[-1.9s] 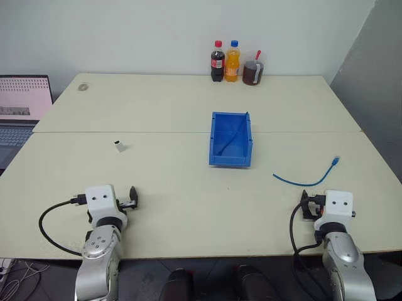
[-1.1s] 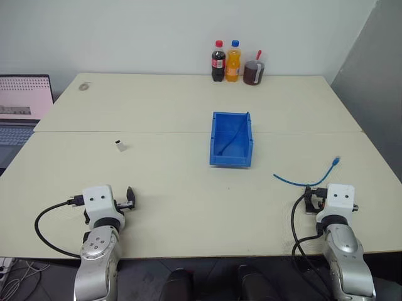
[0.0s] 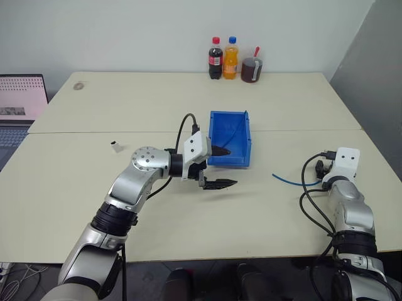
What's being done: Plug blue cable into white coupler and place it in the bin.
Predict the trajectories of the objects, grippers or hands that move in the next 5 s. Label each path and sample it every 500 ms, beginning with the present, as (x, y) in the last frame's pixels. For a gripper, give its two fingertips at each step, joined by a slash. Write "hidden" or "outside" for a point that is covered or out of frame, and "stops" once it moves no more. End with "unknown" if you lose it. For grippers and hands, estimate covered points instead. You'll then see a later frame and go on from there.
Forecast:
blue network cable: (312, 180) (317, 184) (310, 193) (253, 209) (235, 208) (236, 208) (237, 208) (244, 198) (259, 174) (266, 183) (269, 176)
left gripper: (231, 152)/(238, 182) (229, 154)/(235, 183) (202, 165)/(211, 194) (169, 207)/(189, 232) (157, 210)/(180, 232) (170, 206)/(183, 223) (184, 201)/(186, 213) (193, 200)/(194, 206) (206, 198)/(207, 201) (210, 206)/(210, 209) (210, 208)/(211, 211)
right gripper: (319, 161)/(347, 164) (334, 169)/(338, 170) (283, 169)/(283, 171) (215, 197)/(216, 201) (204, 196)/(204, 205) (222, 193)/(218, 207) (239, 191)/(233, 208) (245, 196)/(239, 215) (239, 214)/(238, 235) (225, 197)/(219, 206) (219, 195)/(219, 197)

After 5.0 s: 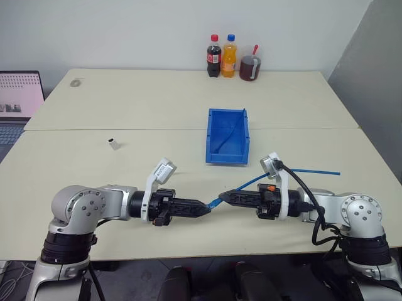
blue network cable: (269, 176) (266, 174) (266, 172) (262, 171) (262, 171) (262, 172) (262, 172) (260, 163) stops
left gripper: (210, 208)/(211, 211) (206, 211)/(209, 220) (207, 199)/(211, 224) (209, 198)/(213, 224) (211, 199)/(216, 219) (211, 205)/(216, 217) (213, 212)/(216, 219) (215, 217)/(217, 221) (216, 218)/(219, 223) (217, 221)/(220, 226) (214, 225)/(215, 235)
right gripper: (219, 195)/(219, 197) (217, 197)/(217, 199) (220, 191)/(220, 193) (217, 189)/(218, 191) (215, 192)/(216, 194) (215, 196)/(216, 198) (217, 199)/(218, 202) (225, 204)/(225, 213) (218, 205)/(215, 215) (213, 208)/(213, 213) (213, 207)/(213, 211)

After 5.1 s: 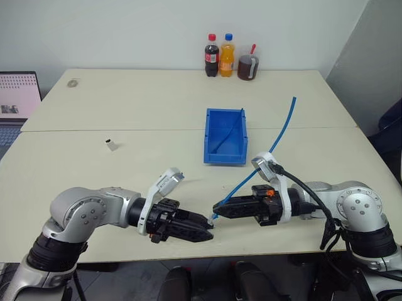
blue network cable: (261, 163) (272, 144) (271, 134) (276, 130) (280, 130) (280, 131) (261, 144) (259, 154) (258, 159) (247, 163) (242, 166)
white coupler: (116, 145) (116, 145) (116, 145) (116, 145) hidden hidden (217, 201) stops
left gripper: (214, 226)/(214, 237) (184, 191)/(196, 210) (106, 157)/(137, 156) (102, 148)/(129, 142) (107, 143)/(129, 139) (114, 144)/(126, 140) (219, 199)/(220, 209) (221, 198)/(222, 208) stops
right gripper: (213, 207)/(213, 210) (217, 177)/(218, 179) (215, 163)/(215, 165) (220, 159)/(220, 161) (224, 157)/(224, 159) (224, 159)/(224, 161) (215, 179)/(214, 184) (218, 186)/(218, 192) (221, 191)/(220, 196) (219, 190)/(218, 196) (218, 193)/(217, 198)

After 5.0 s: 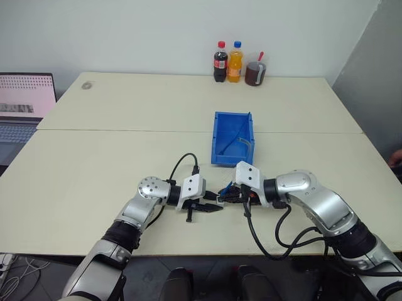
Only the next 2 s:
blue network cable: (242, 166) (234, 170) (253, 135) (262, 94) (237, 103)
white coupler: (220, 201) (217, 203) (224, 179) (233, 143) (234, 145)
left gripper: (222, 198)/(224, 208) (219, 199)/(221, 209) (212, 180)/(222, 200) (197, 158)/(218, 176) (189, 157)/(212, 172)
right gripper: (218, 193)/(217, 198) (215, 194)/(214, 199) (225, 167)/(224, 172) (234, 127)/(234, 129) (231, 122)/(231, 125)

